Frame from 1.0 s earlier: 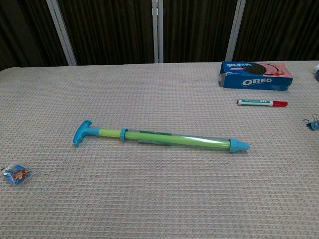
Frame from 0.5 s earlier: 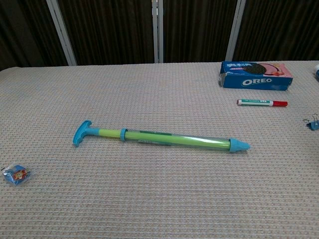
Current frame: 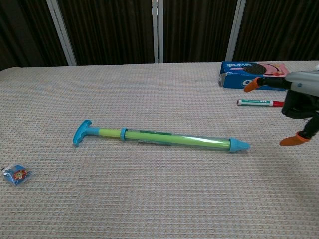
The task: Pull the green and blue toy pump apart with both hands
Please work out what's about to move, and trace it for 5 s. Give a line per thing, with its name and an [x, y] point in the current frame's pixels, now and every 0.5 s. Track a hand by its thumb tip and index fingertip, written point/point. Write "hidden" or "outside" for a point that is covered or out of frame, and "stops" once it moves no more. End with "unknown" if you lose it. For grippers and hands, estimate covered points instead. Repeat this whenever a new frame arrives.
green and blue toy pump: [161, 139] [161, 139] [161, 139] [160, 142] [159, 140] [161, 138] [161, 137] [159, 136] [158, 134] [159, 129] [161, 122]
left robot hand: outside outside outside outside [20, 123]/[41, 62] [74, 130]/[91, 101] [98, 140]/[109, 124] [101, 141]/[109, 130] [100, 138]/[106, 129] [94, 133]/[99, 124] [84, 128]/[87, 119]
right robot hand: [280, 144]/[245, 91] [216, 154]/[199, 129] [209, 151]/[198, 134] [207, 151]/[199, 138] [208, 147]/[203, 137] [210, 145]/[205, 134] [210, 144]/[204, 133] [209, 143]/[203, 133] [208, 141]/[203, 131] [213, 135]/[209, 125] [227, 126]/[221, 117]

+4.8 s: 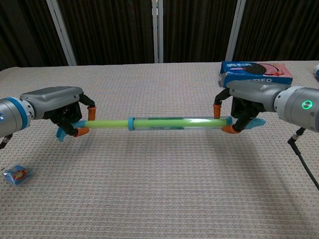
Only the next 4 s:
green and blue toy pump: [161, 124] [162, 119] [162, 112] [165, 109] [169, 108] [172, 106] [172, 118] [163, 124] [163, 124]
left robot hand: [88, 130]/[91, 121] [78, 125]/[80, 116] [65, 121]/[67, 112] [57, 121]/[60, 112] [54, 121]/[56, 113] [52, 120]/[54, 111] [51, 130]/[59, 113] [36, 108]/[49, 60] outside
right robot hand: [222, 129]/[217, 118] [234, 123]/[228, 114] [250, 112]/[244, 103] [264, 108]/[257, 99] [276, 106]/[269, 97] [283, 102]/[276, 94] [286, 111]/[269, 88] [308, 102]/[286, 53] outside

